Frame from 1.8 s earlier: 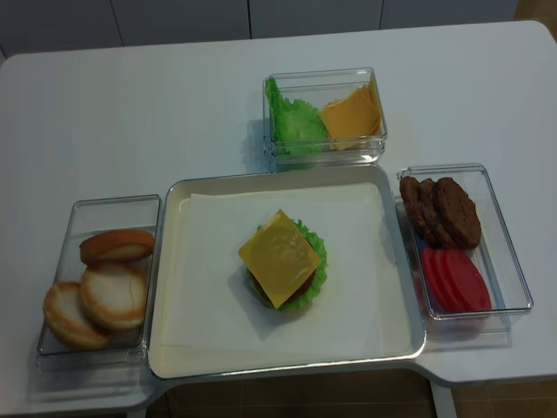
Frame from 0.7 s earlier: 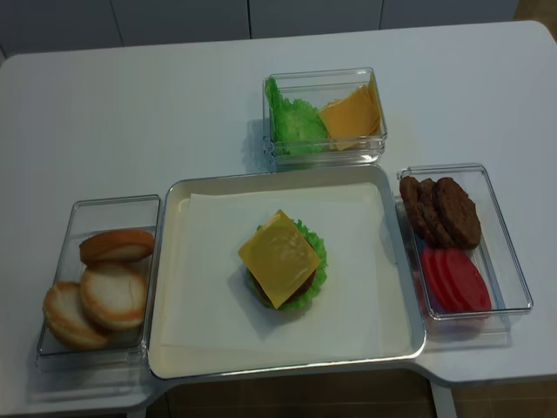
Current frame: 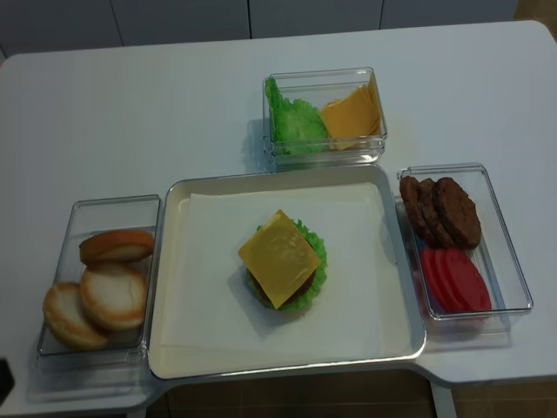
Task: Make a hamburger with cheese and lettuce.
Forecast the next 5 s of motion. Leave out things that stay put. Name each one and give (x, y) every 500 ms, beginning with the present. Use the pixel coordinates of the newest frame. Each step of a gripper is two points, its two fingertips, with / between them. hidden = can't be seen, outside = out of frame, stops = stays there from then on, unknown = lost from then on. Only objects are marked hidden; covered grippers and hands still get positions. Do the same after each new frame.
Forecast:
sesame top bun: (77, 316) (77, 316) (77, 316) (77, 316) (77, 316) (78, 317) (80, 317) (79, 317) (67, 298) (47, 261) (42, 217)
pale bun half: (113, 295) (113, 295) (113, 295) (113, 295) (113, 295) (113, 295) (113, 295) (113, 294) (114, 286) (103, 287) (98, 294)
browned bun half: (117, 247) (117, 247) (117, 247) (117, 247) (117, 247) (116, 248) (115, 248) (115, 248) (113, 237) (108, 219) (106, 212)
black robot gripper: outside (35, 305)/(5, 358) (59, 305)/(31, 354) (69, 307)/(42, 353) (73, 307)/(47, 351) (75, 310)/(53, 347) (73, 315)/(56, 344) (71, 318)/(57, 340) (57, 300)/(43, 322) (33, 263)/(22, 284) (33, 210)/(20, 231)

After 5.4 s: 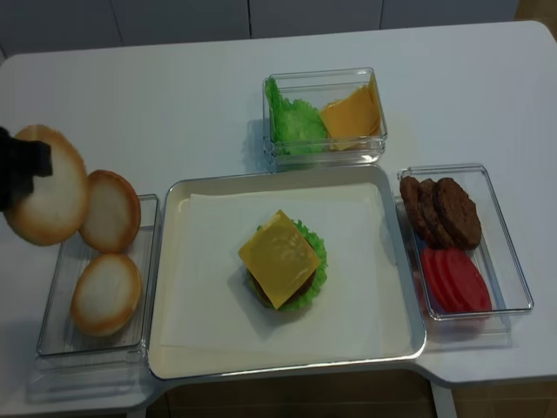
sesame top bun: (46, 185) (111, 169) hidden hidden hidden hidden hidden hidden hidden hidden hidden
black robot gripper: (46, 167)/(28, 190) (122, 162)/(99, 170) (239, 187)/(218, 187) (274, 218)/(259, 223) (280, 230)/(270, 237) (283, 235)/(274, 243) (285, 241)/(278, 248) (287, 243)/(279, 251) (287, 243)/(279, 252) (287, 245)/(280, 254) (288, 250)/(283, 260)

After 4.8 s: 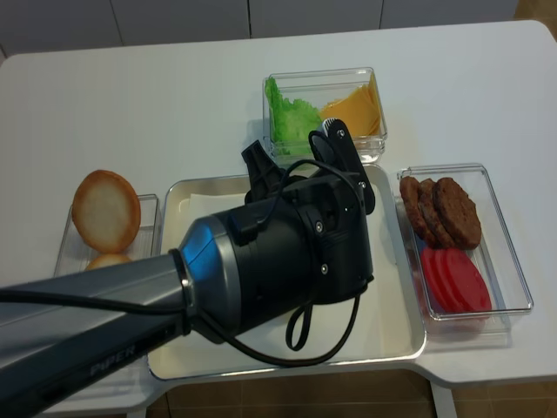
white paper sheet: (276, 274) (276, 274) (276, 274) (276, 274) (276, 274) (275, 268) (274, 262) (273, 257) stops
black robot gripper: (286, 246)/(280, 256) (291, 256)/(286, 266) (291, 257)/(286, 268) (290, 256)/(288, 268) (290, 255)/(289, 267) (290, 252)/(293, 268) (289, 248)/(297, 269) (290, 240)/(303, 266) (293, 214)/(317, 245) (275, 176)/(308, 208) (169, 91)/(205, 109)

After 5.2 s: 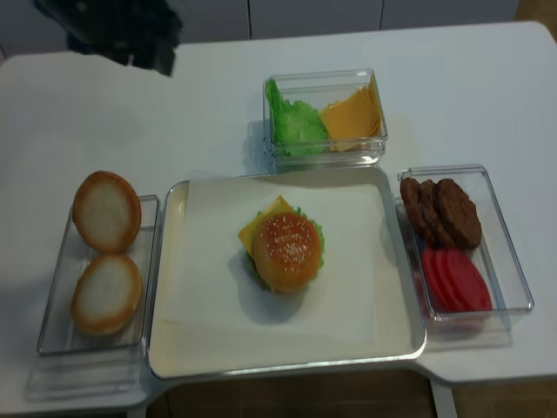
black robot gripper: (126, 57)/(164, 70) (55, 62)/(90, 71) (2, 66)/(35, 71) outside outside outside outside outside outside outside outside

